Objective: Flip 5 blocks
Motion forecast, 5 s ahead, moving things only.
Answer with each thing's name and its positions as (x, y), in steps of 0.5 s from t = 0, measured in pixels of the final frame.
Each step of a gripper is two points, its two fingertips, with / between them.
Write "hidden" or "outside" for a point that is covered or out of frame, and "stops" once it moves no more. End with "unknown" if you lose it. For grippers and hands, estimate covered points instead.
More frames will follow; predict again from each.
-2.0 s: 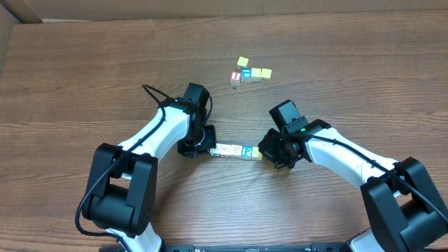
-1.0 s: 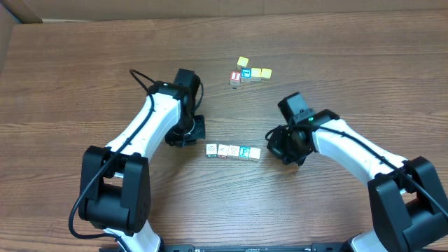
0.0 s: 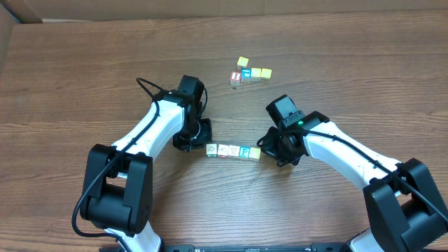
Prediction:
white picture block with green side: (211, 150) (211, 150) (211, 150) (213, 150) (213, 150) (211, 150) (211, 150) (213, 150) (213, 149) (214, 144) (215, 138)
yellow-topped block: (255, 154) (255, 154) (255, 154) (255, 154) (255, 154) (254, 155) (254, 155) (255, 155) (255, 156) (252, 158) (246, 161)
robot's left gripper: (202, 146)/(202, 146) (200, 147)/(200, 147) (203, 147)/(203, 147) (205, 146)/(205, 146) (204, 146)/(204, 146) (204, 146)/(204, 146) (204, 146)/(204, 146) (205, 147)/(205, 147) (205, 146)/(205, 146) (207, 139)/(207, 139) (210, 128)/(210, 128)
robot's right gripper: (270, 153)/(270, 153) (271, 152)/(271, 152) (271, 152)/(271, 152) (272, 154)/(272, 154) (267, 153)/(267, 153) (262, 154)/(262, 154) (263, 156)/(263, 156) (262, 156)/(262, 156) (262, 156)/(262, 156) (260, 160)/(260, 160) (252, 167)/(252, 167)

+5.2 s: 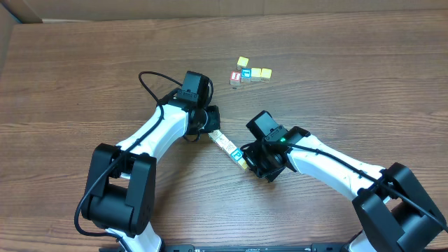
robot's left gripper: (212, 125)/(212, 125) (212, 121)/(212, 121) (195, 101)/(195, 101) (201, 116)/(201, 116) (203, 121)/(203, 121) (209, 122)/(209, 122) (208, 124)/(208, 124) stops
robot's right gripper: (250, 168)/(250, 168) (249, 169)/(249, 169) (264, 156)/(264, 156) (262, 167)/(262, 167) (258, 171)/(258, 171) (255, 168)/(255, 168) (253, 169)/(253, 169) stops

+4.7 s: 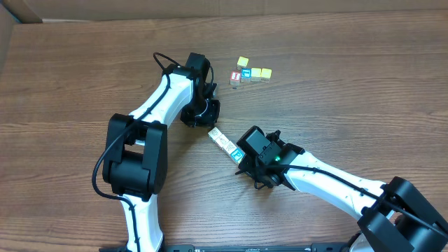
robot's left gripper: (211, 126)/(211, 126) (211, 126)/(211, 126) (211, 126)/(211, 126) (212, 125)/(212, 125) (212, 124)/(212, 124) (214, 121)/(214, 121) (214, 121)/(214, 121) (215, 122)/(215, 122) (216, 116)/(216, 116) (180, 81)/(180, 81) (131, 99)/(131, 99)
robot's right gripper: (250, 168)/(250, 168) (250, 169)/(250, 169) (248, 168)/(248, 168) (247, 169)/(247, 169) (245, 168)/(245, 169) (244, 167)/(244, 168) (241, 169)/(242, 171) (238, 174)/(238, 174) (228, 166)/(228, 166) (249, 119)/(258, 120) (206, 152)/(226, 141)

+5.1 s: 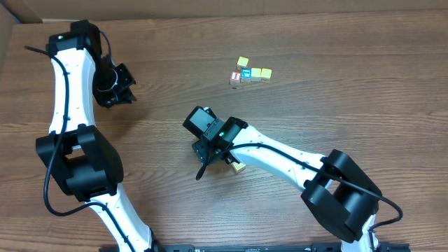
robot's left gripper: (132, 99)/(132, 99) (146, 109)/(146, 109) (135, 113)/(152, 103) (145, 106)/(146, 106) (191, 96)/(191, 96) (205, 94)/(205, 94) (204, 94)/(204, 94) (204, 94)/(204, 94) (207, 108)/(207, 108) (209, 115)/(209, 115) (210, 117)/(210, 117)
robot's right gripper: (204, 152)/(224, 140) (194, 122)/(194, 122) (195, 137)/(195, 137) (194, 140)/(194, 140) (241, 112)/(241, 112) (253, 163)/(253, 163) (251, 173)/(251, 173) (249, 176)/(249, 176) (252, 174)/(252, 174) (249, 174)/(249, 174) (246, 173)/(246, 173)

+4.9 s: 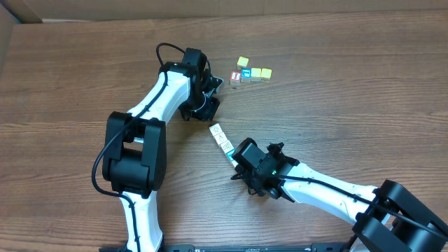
robot's left gripper: (209, 117)/(209, 117) (212, 118)/(212, 118) (212, 119)/(212, 119) (211, 121)/(211, 121) (213, 123)/(213, 123) (214, 122)/(214, 122) (214, 120)/(214, 120) (215, 120)/(215, 120) (215, 119)/(215, 119) (216, 97)/(217, 97) (159, 71)/(160, 71)
robot's right gripper: (246, 173)/(246, 173) (245, 171)/(245, 171) (244, 171)/(244, 171) (244, 171)/(244, 171) (243, 170)/(243, 170) (242, 170)/(242, 170) (237, 172)/(238, 172) (235, 172)/(235, 173) (232, 174)/(232, 174) (228, 167)/(228, 167) (249, 109)/(264, 110)

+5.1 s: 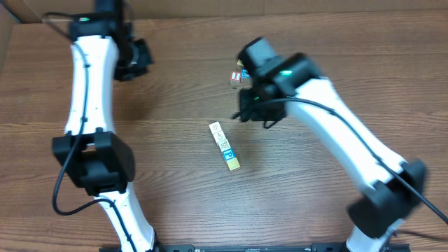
robot's left gripper: (144, 72)/(144, 71) (142, 72)/(142, 72) (209, 92)/(209, 92) (210, 92)/(210, 92) (213, 97)/(213, 97) (213, 105)/(213, 105) (212, 112)/(212, 112) (211, 116)/(211, 116) (211, 119)/(211, 119) stops
robot's right gripper: (240, 116)/(258, 115) (231, 126)/(231, 126) (255, 161)/(255, 161) (248, 180)/(248, 180) (241, 179)/(241, 179) (242, 174)/(242, 174) (241, 174)/(241, 174) (238, 173)/(239, 174) stops

